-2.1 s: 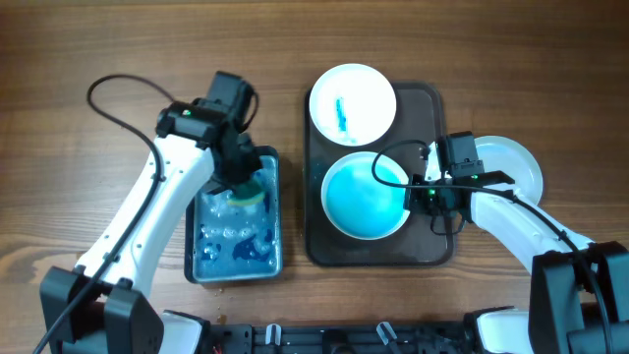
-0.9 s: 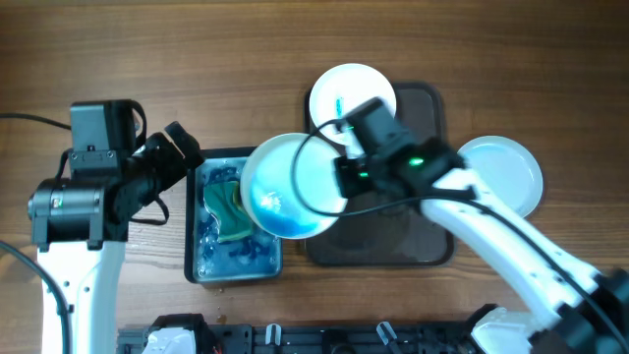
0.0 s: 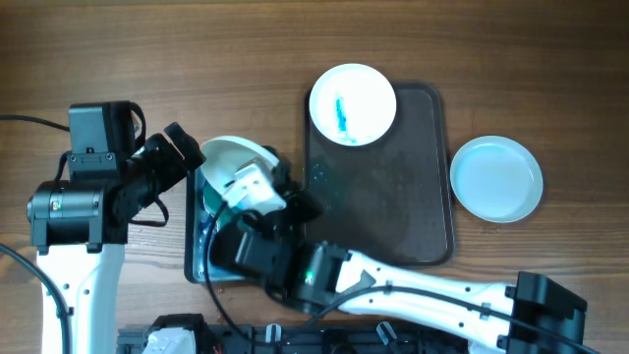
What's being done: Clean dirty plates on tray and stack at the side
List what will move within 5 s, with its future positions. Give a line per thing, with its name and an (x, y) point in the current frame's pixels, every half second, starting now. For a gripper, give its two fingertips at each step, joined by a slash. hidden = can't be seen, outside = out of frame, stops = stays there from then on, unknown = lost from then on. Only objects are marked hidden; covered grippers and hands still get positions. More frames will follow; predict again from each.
white plate: (246, 173) (250, 169) (248, 167) (249, 168) (250, 169) (251, 169) (261, 163) (296, 139) (382, 111) (446, 148) (497, 178)
robot's right gripper: (280, 164)/(281, 164) (278, 158)/(278, 158) (277, 156)/(277, 156) (277, 156)/(277, 156) (277, 156)/(277, 156) (276, 156)/(277, 156) (276, 144)/(276, 144) (316, 143)/(316, 143) (509, 137)/(510, 137) (526, 207)/(528, 209) (479, 136)/(500, 149)

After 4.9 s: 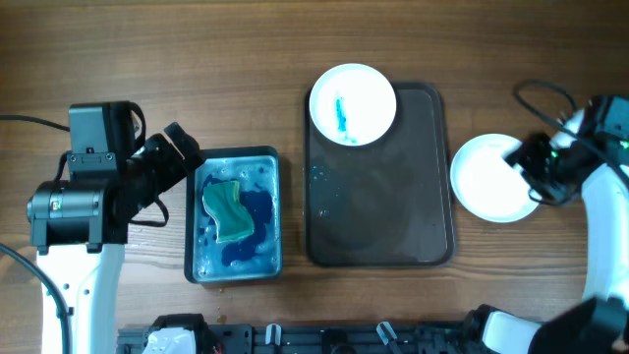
white plate: (352, 104) (351, 114) (351, 124) (369, 146) (376, 176) (371, 193) stops
robot's left gripper: (147, 178)/(193, 145) (147, 178)/(193, 144) (147, 178)/(193, 145) (147, 178)/(193, 145) (148, 179)/(194, 146) (181, 205)/(217, 183) (228, 221)/(230, 220) (219, 216)/(235, 208) (221, 205)/(221, 205) (208, 197)/(229, 187) (224, 214)/(234, 210)
robot's right gripper: (505, 158)/(526, 177) (395, 102)/(418, 101) (389, 109)/(391, 109) (415, 125)/(415, 125) (423, 188)/(423, 188) (415, 195)/(425, 196) stops

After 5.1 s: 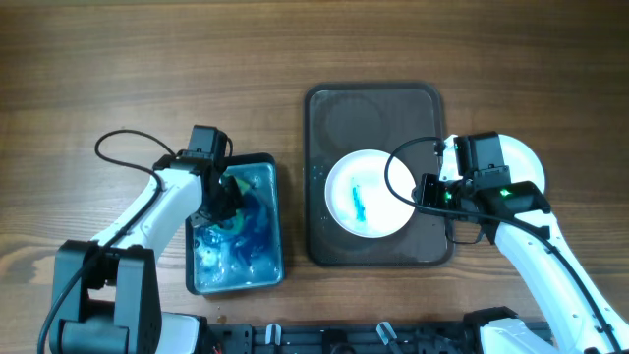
white plate: (370, 194) (370, 194) (370, 194) (370, 194) (369, 194) (365, 192) (360, 191) stops
green sponge: (229, 206) (232, 221) (234, 217) (236, 204) (241, 193) (311, 192) (345, 192) (346, 196) (367, 204) (342, 203) (358, 195)
black tub of blue soapy water: (234, 224) (240, 240) (240, 241) (239, 245) stops
robot's left gripper: (227, 214)/(228, 214) (223, 220)/(240, 212) (233, 213)/(233, 213) (226, 188)/(227, 188) (242, 174)/(242, 174) (314, 149)/(314, 149) (350, 188)/(351, 188) (330, 177)/(330, 176) (375, 201)/(376, 201) (322, 189)/(322, 189) (353, 166)/(353, 166)
robot's right gripper: (414, 193)/(424, 195) (414, 194)/(424, 195) (414, 194)/(424, 195) (416, 189)/(433, 193) (402, 194)/(413, 195) (402, 192)/(403, 192) (402, 192)/(402, 192) (398, 194)/(398, 194) stops

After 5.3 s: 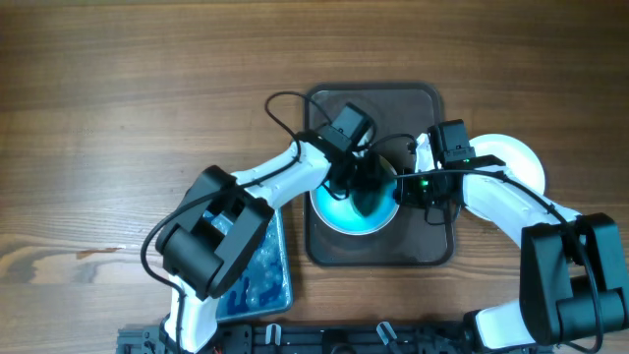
white plate: (355, 192) (355, 192) (353, 190) (351, 190) (351, 192) (351, 192) (351, 192) (351, 192) (356, 195) (349, 193) (295, 182)
green sponge: (368, 190) (351, 206) (327, 194) (290, 195) (253, 211) (243, 222) (241, 213) (242, 199) (243, 187) (244, 181) (244, 181)
black tub of blue soapy water: (239, 250) (239, 250) (239, 250) (239, 250) (239, 250) (238, 247) (236, 237) (237, 220) (237, 209) stops
robot's left gripper: (379, 186)/(380, 186) (348, 202)/(348, 202) (313, 184)/(314, 184) (294, 167)/(295, 167) (247, 215)/(251, 213) (237, 209)/(243, 206) (234, 191)/(234, 191) (236, 170)/(236, 170) (225, 179)/(249, 172) (153, 212)/(195, 176) (112, 242)/(143, 193)
robot's right gripper: (397, 196)/(397, 196) (396, 196)/(397, 196) (393, 196)/(393, 196) (393, 196)/(393, 196) (393, 196)/(393, 196) (393, 195)/(393, 196) (393, 195)/(393, 195) (393, 195)/(393, 195) (397, 192)/(397, 193) (413, 187)/(413, 187) (333, 170)/(334, 169)

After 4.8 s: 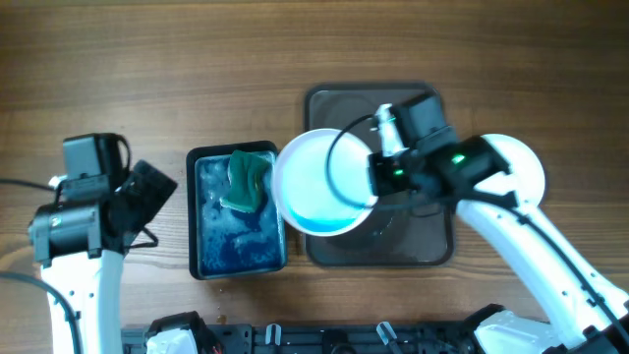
white plate: (325, 182) (251, 183) (234, 168) (237, 173) (241, 174) (240, 173) (247, 166) (267, 151) (369, 126) (440, 154) (497, 177)
robot's left gripper: (125, 230)/(160, 185) (111, 244)/(142, 194) stops
robot's right gripper: (371, 171)/(371, 171) (295, 161)/(296, 161) (276, 153)/(276, 153) (271, 161)/(272, 161) (273, 161)/(273, 160) (273, 160)/(273, 160) (271, 159)/(271, 159) (313, 138)/(313, 138) (475, 138)/(476, 138) (529, 206)/(529, 207) (502, 155)/(520, 171)

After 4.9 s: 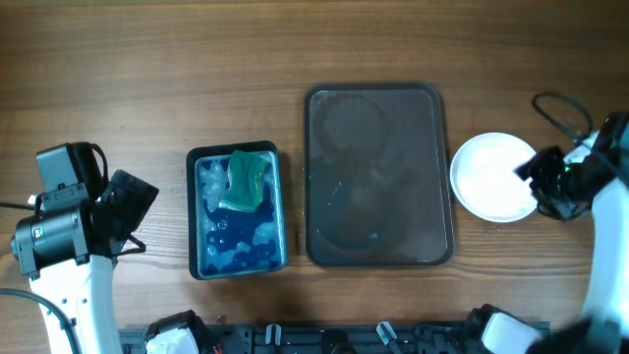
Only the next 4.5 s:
robot's left gripper: (111, 244)/(142, 194) (111, 244)/(142, 194) (111, 244)/(142, 194) (111, 244)/(141, 194) (111, 244)/(142, 194) (111, 244)/(142, 194) (111, 244)/(142, 194) (119, 239)/(152, 192) (135, 185)/(174, 146) (160, 182)/(207, 168)
robot's right gripper: (514, 168)/(531, 187) (444, 166)/(477, 170) (434, 154)/(473, 175) (448, 170)/(495, 167) (449, 190)/(499, 187) (439, 184)/(487, 178) stops

